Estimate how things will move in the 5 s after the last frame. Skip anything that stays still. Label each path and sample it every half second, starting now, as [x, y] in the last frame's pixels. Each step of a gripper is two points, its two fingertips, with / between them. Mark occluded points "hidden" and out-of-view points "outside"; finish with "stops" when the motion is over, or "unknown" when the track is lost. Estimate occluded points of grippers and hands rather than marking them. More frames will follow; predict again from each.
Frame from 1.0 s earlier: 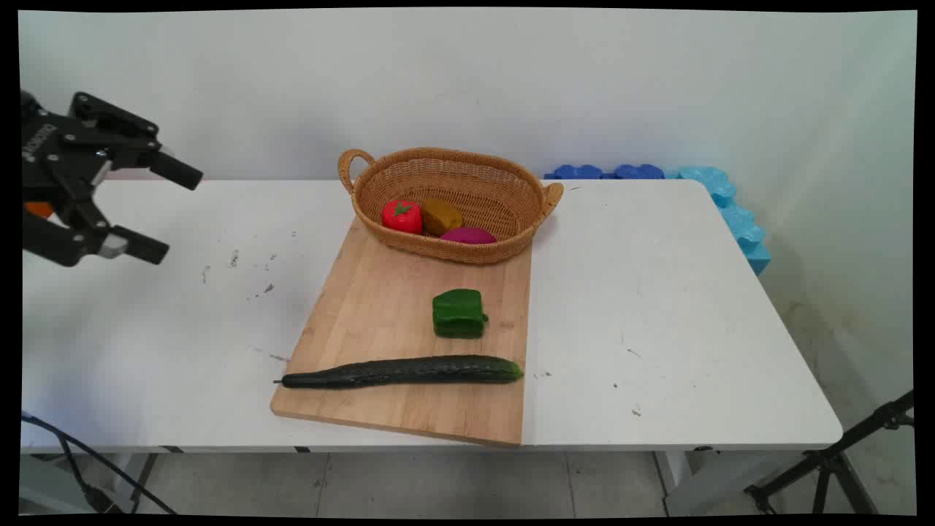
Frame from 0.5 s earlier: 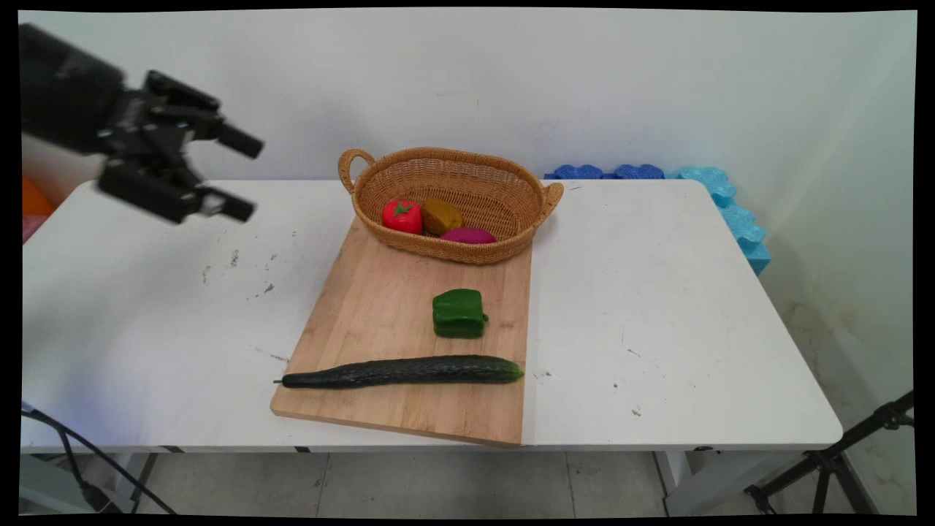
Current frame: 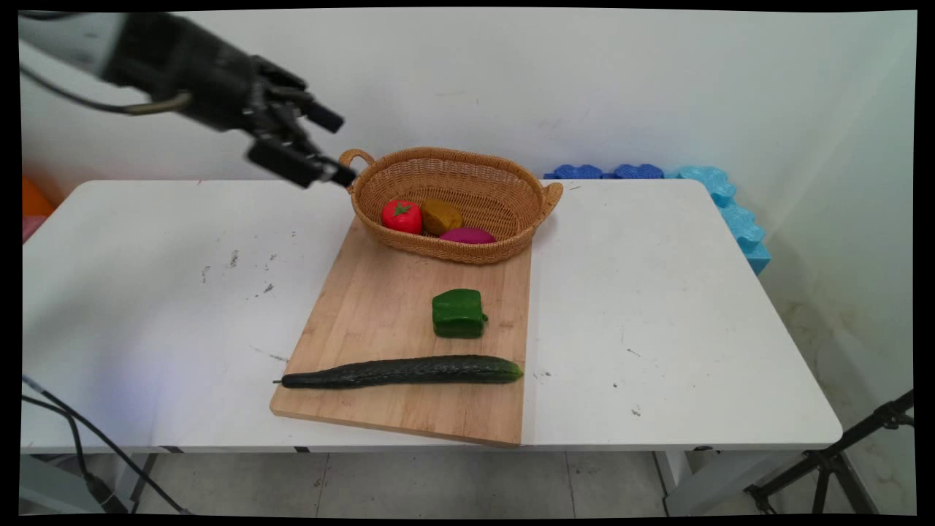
yellow-brown potato: [441, 218] [441, 218] [441, 218] [441, 218] [441, 218] [441, 218] [441, 218] [442, 215] [447, 209] [453, 180] [425, 183]
black robot gripper: [352, 177]/[339, 127] [412, 176]/[395, 128] [438, 189]/[429, 142] [440, 197]/[441, 154] [436, 203]/[440, 162] [434, 215]/[441, 175] [434, 231]/[442, 190] [438, 231]/[444, 200] [444, 220]/[450, 197] [454, 188]/[458, 167] [429, 191]/[432, 167]

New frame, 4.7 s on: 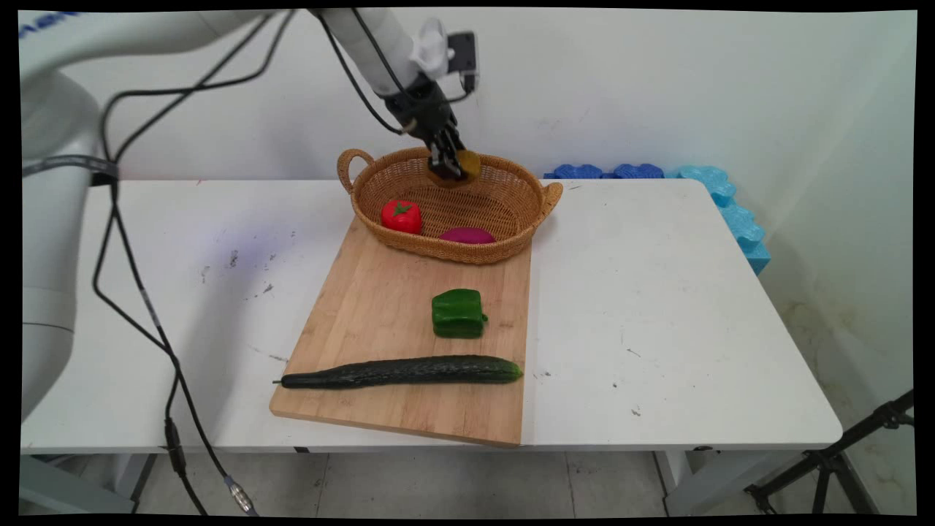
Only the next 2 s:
yellow-brown potato: [454, 168] [410, 191] [365, 213] [348, 256] [349, 291]
black robot gripper: [457, 175]/[462, 153] [414, 198]/[418, 174] [371, 222]/[374, 194] [354, 266]/[357, 237] [355, 301]/[358, 272]

